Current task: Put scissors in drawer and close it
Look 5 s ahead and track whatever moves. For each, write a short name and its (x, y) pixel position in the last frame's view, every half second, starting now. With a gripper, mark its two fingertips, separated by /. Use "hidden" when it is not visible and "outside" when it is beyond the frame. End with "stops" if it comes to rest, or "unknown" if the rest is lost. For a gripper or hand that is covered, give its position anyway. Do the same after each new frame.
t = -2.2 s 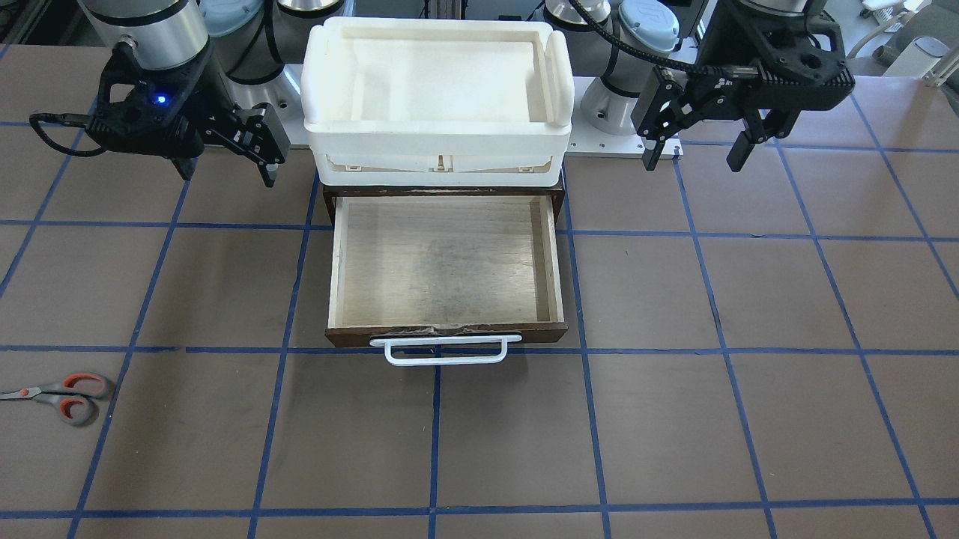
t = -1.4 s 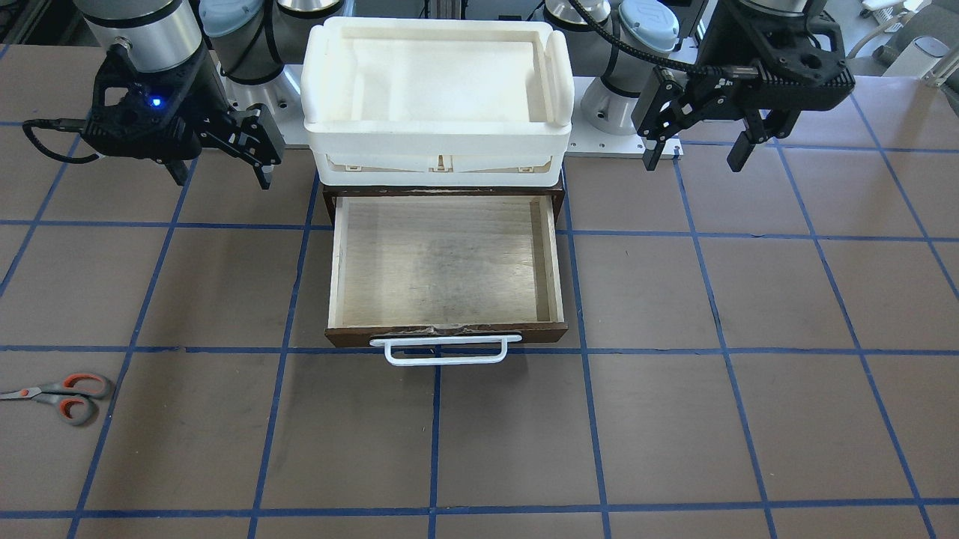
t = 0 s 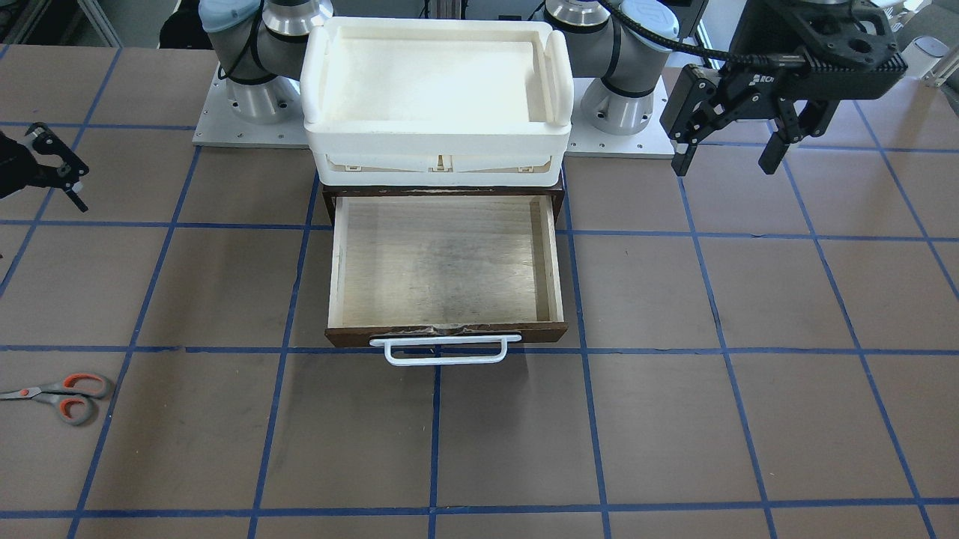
orange-handled scissors: (48, 397) (48, 397) (48, 397) (48, 397) (48, 397) (48, 397) (48, 397) (48, 397) (48, 398) (40, 394) (30, 389)
left gripper: (0, 207)/(84, 210) (0, 246)/(69, 246) (0, 286)/(53, 282) (0, 326)/(38, 318) (5, 361)/(38, 336) (10, 396)/(38, 353) (15, 430)/(39, 369) (16, 423)/(36, 380) (18, 414)/(34, 390) outside outside
right gripper: (680, 174)/(767, 172) (670, 191)/(755, 190) (659, 208)/(743, 208) (649, 226)/(731, 226) (643, 229)/(725, 229) (637, 231)/(719, 231) (631, 233)/(713, 233) stops

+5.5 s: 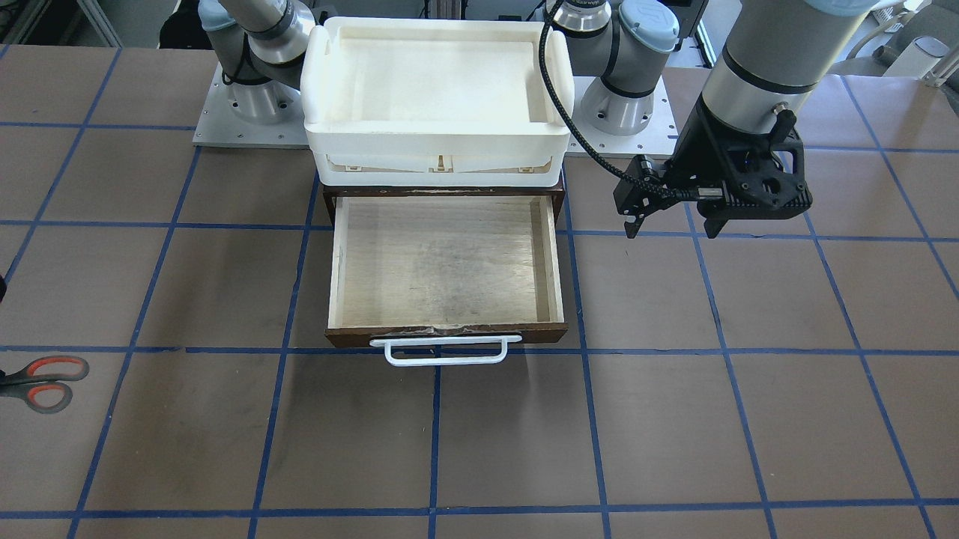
orange-handled scissors: (21, 383) (121, 356) (221, 330) (321, 303) (407, 283) (430, 283) (443, 288) (445, 301) stops
left gripper: outside outside outside (277, 304)/(283, 295) (383, 288)/(387, 279) (416, 288)/(420, 279) (436, 293)/(439, 284) (426, 307)/(433, 298) (345, 304)/(375, 297) (262, 269)/(317, 268) (179, 224)/(259, 231)
right gripper: (631, 237)/(712, 237) (631, 236)/(712, 236) (631, 236)/(712, 236) (631, 235)/(712, 235) (631, 235)/(712, 235) (631, 235)/(712, 235) (631, 235)/(712, 235) (629, 237)/(710, 237) (621, 249)/(702, 249) (559, 280)/(641, 280) (483, 317)/(566, 316)

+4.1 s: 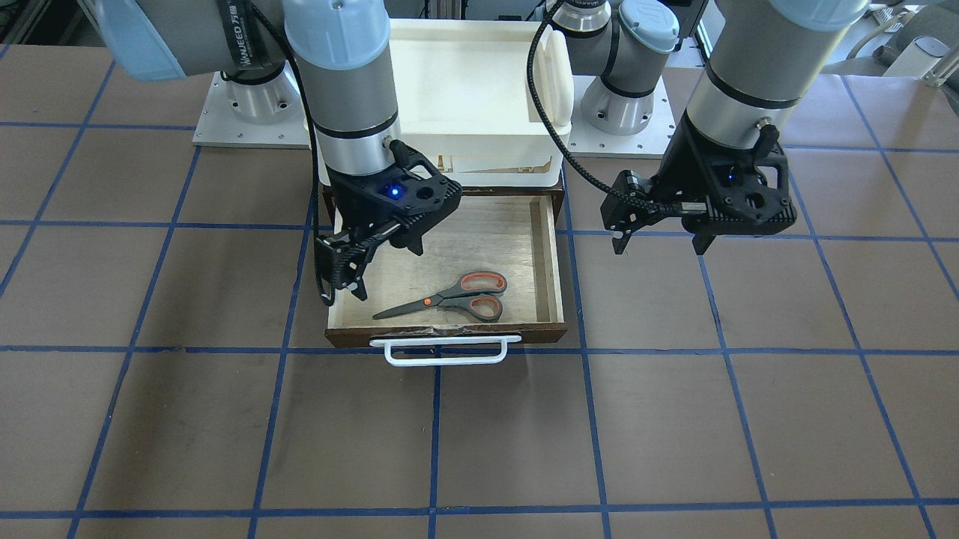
wooden drawer with white handle: (445, 273) (445, 273) (445, 273) (445, 273) (445, 273) (445, 273) (445, 273) (445, 272) (445, 270) (445, 262) (445, 248)
left gripper: (328, 304)/(363, 296) (244, 259)/(305, 260) (167, 217)/(251, 225) (163, 198)/(248, 207) (159, 180)/(244, 188) (156, 168)/(241, 177) stops
right gripper: (619, 252)/(700, 252) (543, 288)/(625, 287) (472, 325)/(554, 323) (447, 357)/(533, 357) (423, 390)/(511, 390) (407, 410)/(494, 410) (403, 404)/(485, 404) (402, 397)/(480, 397) (404, 386)/(482, 386) (403, 371)/(481, 371) (401, 352)/(478, 352)

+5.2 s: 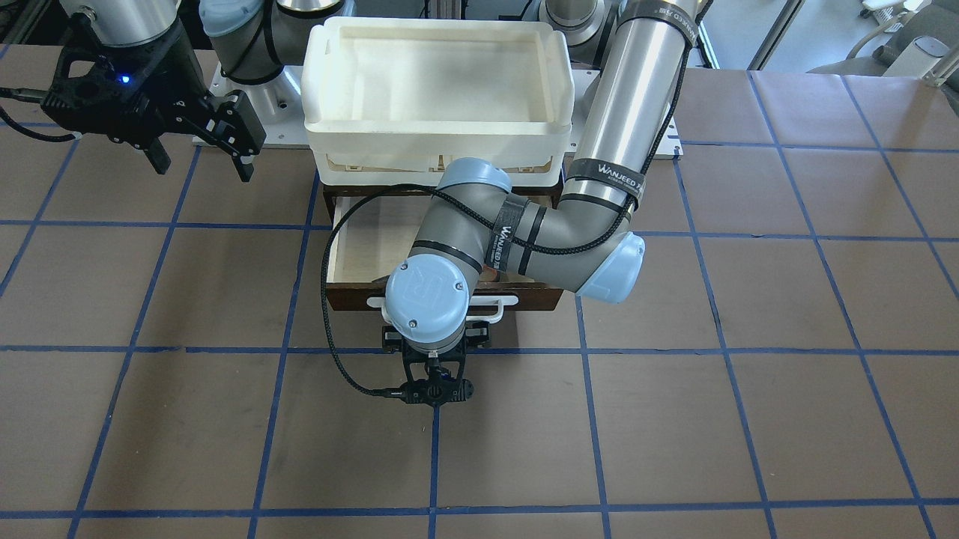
wooden drawer with white handle: (445, 243) (445, 232) (444, 221) (444, 210) stops
left gripper: (162, 172)/(246, 180) (161, 172)/(245, 179) (160, 171)/(245, 178) (159, 171)/(244, 177) (156, 171)/(242, 177) (153, 171)/(240, 177) (151, 171)/(238, 177) (149, 172)/(236, 178) (146, 171)/(233, 178) stops
right gripper: (400, 344)/(477, 344) (399, 316)/(474, 316) (397, 287)/(471, 287) (396, 258)/(468, 258) (399, 262)/(473, 262) (402, 266)/(478, 266) (409, 264)/(488, 264) (425, 244)/(510, 244) (480, 223)/(565, 224) (540, 202)/(625, 204) (583, 194)/(668, 197)

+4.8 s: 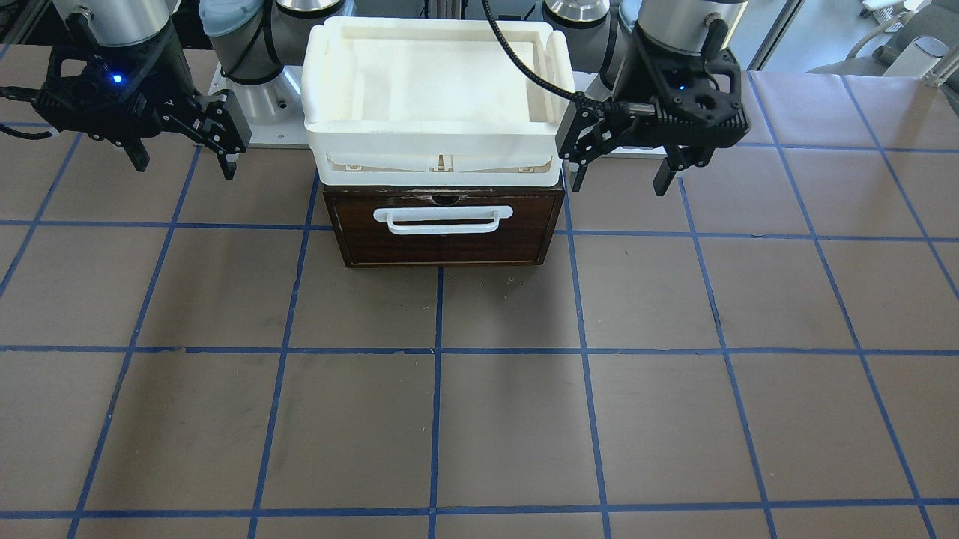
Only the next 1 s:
right gripper: (575, 190)/(659, 193) (593, 199)/(681, 203) (611, 207)/(702, 213)

